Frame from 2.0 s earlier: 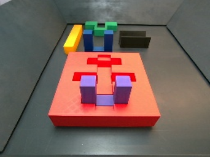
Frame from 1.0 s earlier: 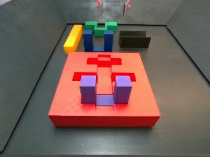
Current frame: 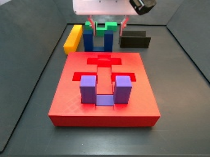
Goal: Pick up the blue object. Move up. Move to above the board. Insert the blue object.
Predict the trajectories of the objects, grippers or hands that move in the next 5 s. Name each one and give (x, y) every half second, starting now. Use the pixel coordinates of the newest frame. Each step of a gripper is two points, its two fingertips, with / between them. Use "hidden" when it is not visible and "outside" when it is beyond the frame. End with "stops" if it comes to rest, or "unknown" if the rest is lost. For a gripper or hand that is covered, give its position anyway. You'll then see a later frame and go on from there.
blue U-shaped block: (98, 44) (97, 44) (97, 44) (97, 44) (98, 44) (98, 42) (99, 41) (99, 39) (98, 23) (97, 4) hidden
gripper: (120, 34)/(96, 35) (119, 38)/(95, 38) (122, 39)/(98, 39) (122, 38)/(99, 38) (115, 38)/(104, 38) (113, 38)/(102, 38) (113, 38)/(102, 38) (114, 36)/(103, 36) (115, 17)/(103, 17) outside outside

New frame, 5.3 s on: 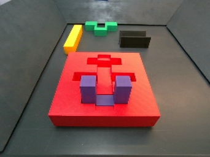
blue U-shaped block: hidden hidden (108, 5) (120, 17) (123, 31) (115, 35) (111, 37) (108, 41) (106, 44) (106, 49) (106, 54)
gripper: outside outside outside (147, 3)/(129, 3) (147, 24)/(132, 24) (136, 26)/(121, 25) (133, 31)/(119, 31) (128, 35)/(114, 35) (126, 37)/(112, 36) (125, 41)/(112, 40) (126, 50)/(112, 49)

